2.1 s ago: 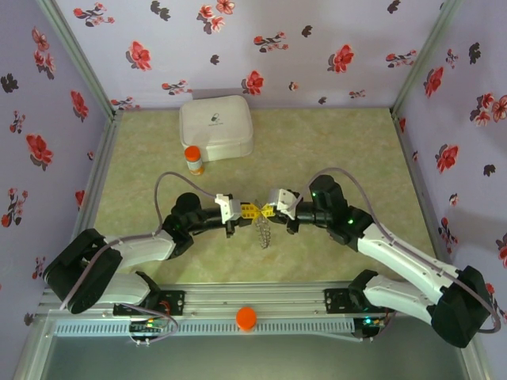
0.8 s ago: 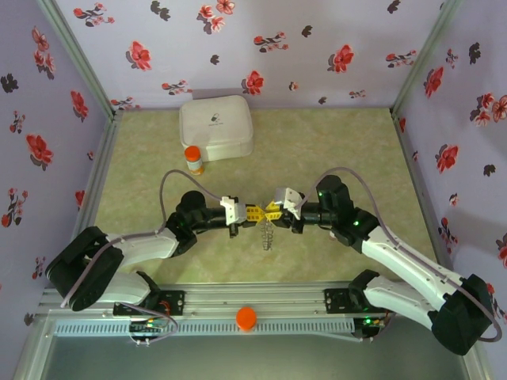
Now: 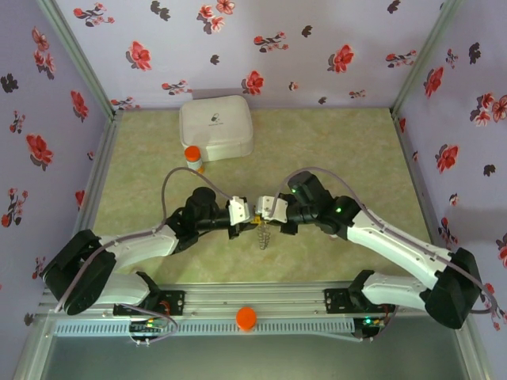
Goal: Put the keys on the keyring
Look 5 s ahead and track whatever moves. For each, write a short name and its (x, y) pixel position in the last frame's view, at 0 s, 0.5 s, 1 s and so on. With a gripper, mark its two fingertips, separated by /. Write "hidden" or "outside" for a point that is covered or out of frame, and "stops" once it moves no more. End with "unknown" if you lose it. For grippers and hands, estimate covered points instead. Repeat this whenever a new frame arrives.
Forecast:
robot's right gripper: (265, 217)/(265, 216) (271, 215)/(273, 206) (267, 218)/(268, 212) (266, 217)/(266, 217) (267, 218)/(267, 218) (266, 221)/(266, 220) (269, 222)/(270, 211) (270, 224)/(271, 213) (268, 219)/(268, 213) (269, 215)/(269, 214) (273, 215)/(274, 208)

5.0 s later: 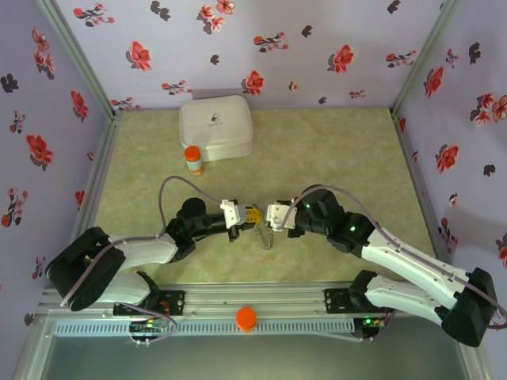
robot's left gripper: (263, 216)/(263, 216) (263, 217)/(263, 217) (263, 216)/(263, 216) (264, 214)/(264, 215) (265, 219)/(265, 219) (266, 216)/(266, 219) (263, 219)/(263, 220) (262, 218)/(262, 219) (265, 214)/(265, 215) (265, 207)/(265, 208) (268, 205)/(268, 205)
robot's right gripper: (273, 215)/(274, 207) (270, 216)/(271, 212) (270, 218)/(270, 217) (273, 217)/(274, 210) (268, 221)/(270, 214) (269, 219)/(269, 218) (267, 222)/(267, 218) (271, 218)/(272, 209) (272, 216)/(272, 212) (272, 210)/(272, 209) (274, 208)/(274, 207)

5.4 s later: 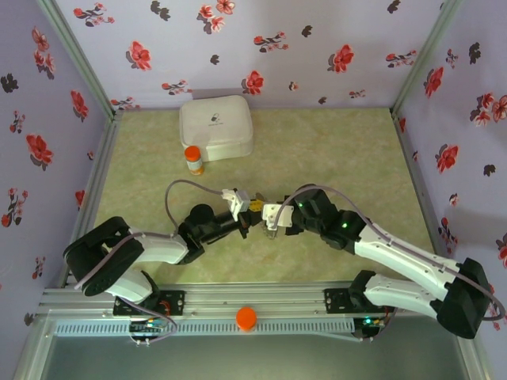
metal ring disc with small keyrings: (265, 216) (264, 222) (262, 229) (261, 231) (260, 230) (262, 225) (237, 218) (225, 217) (242, 223) stops
robot's left gripper: (268, 205)/(268, 205) (270, 205)/(270, 206) (266, 214)/(266, 215) (261, 216)/(261, 217) (262, 215)/(262, 216) (258, 212)/(259, 216) (211, 184)/(236, 203) (148, 175)/(182, 174) (164, 172)/(196, 175) (140, 170)/(172, 168) (127, 184)/(157, 181)
robot's right gripper: (274, 209)/(275, 208) (276, 205)/(277, 204) (269, 215)/(273, 200) (267, 223)/(270, 210) (264, 220)/(266, 213) (267, 208)/(267, 208) (257, 203)/(257, 202) (233, 199)/(233, 198) (281, 223)/(280, 217) (315, 171)/(331, 164) (346, 179)/(362, 180)

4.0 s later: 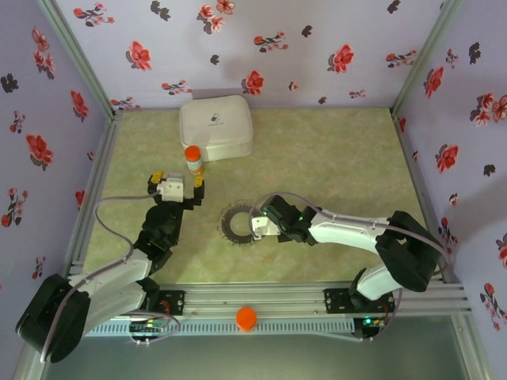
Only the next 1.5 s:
robot's left gripper: (164, 172)/(196, 175) (140, 170)/(172, 168) (127, 184)/(157, 181) (131, 188)/(159, 183)
robot's right gripper: (281, 223)/(280, 217) (316, 171)/(332, 164) (346, 179)/(362, 180) (348, 175)/(365, 179)

